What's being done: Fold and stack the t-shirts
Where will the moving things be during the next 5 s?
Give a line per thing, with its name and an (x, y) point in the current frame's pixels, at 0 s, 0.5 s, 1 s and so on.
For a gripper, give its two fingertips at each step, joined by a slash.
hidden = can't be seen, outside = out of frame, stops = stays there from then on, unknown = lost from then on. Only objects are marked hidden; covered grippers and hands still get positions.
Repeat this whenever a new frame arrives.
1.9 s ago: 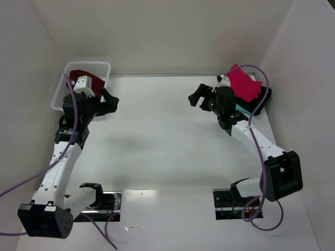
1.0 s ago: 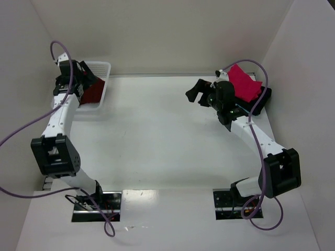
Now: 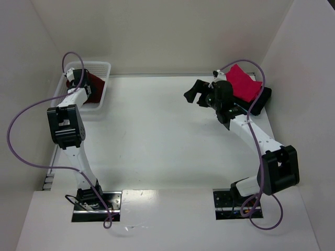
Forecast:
dark red t-shirt: (86, 87) (87, 88) (109, 82) (137, 107) (139, 110) (137, 108) (136, 109) (152, 91) (160, 88) (165, 102) (165, 127)
robot's left gripper: (84, 97)/(91, 91) (86, 85)/(86, 85) (105, 32)/(105, 32) (118, 54)/(118, 54) (128, 62)/(128, 62) (129, 62)/(129, 62) (126, 63)/(126, 63) (109, 63)/(109, 63) (88, 68)/(88, 68) (80, 74)/(80, 74) (104, 96)/(104, 96)
robot's right gripper: (185, 94)/(199, 97) (183, 90)/(196, 93) (179, 87)/(191, 85) (166, 103)/(176, 95) (151, 126)/(162, 119) (148, 136)/(161, 131) (151, 132)/(154, 131) (177, 95)/(177, 95) (214, 70)/(214, 70) (223, 87)/(223, 87) (206, 101)/(206, 101)

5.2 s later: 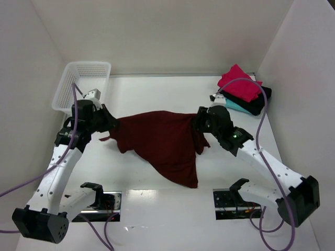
dark red t-shirt: (162, 142) (162, 143) (162, 143) (164, 142) (164, 142) (164, 142) (152, 107) (152, 106) (163, 129) (168, 137) (168, 137)
robot's left gripper: (116, 121)/(118, 120) (110, 118)/(125, 113) (99, 124)/(112, 113) (88, 122)/(100, 109) (86, 121)/(98, 108) (86, 121)/(98, 108) (85, 121)/(97, 109) (114, 122)/(126, 115) (120, 124)/(132, 117) (134, 125)/(147, 120) (137, 128)/(150, 125)
robot's right gripper: (192, 120)/(202, 121) (178, 113)/(193, 114) (138, 119)/(154, 116) (123, 137)/(138, 131) (118, 130)/(131, 125) (128, 125)/(128, 125) (128, 76)/(128, 76) (186, 51)/(186, 51) (193, 116)/(208, 121) stops

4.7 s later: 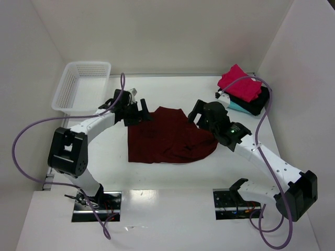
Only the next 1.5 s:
robot's left gripper: (138, 123)/(152, 119) (138, 128)/(151, 125) (143, 129)/(151, 126) (147, 128)/(147, 128)

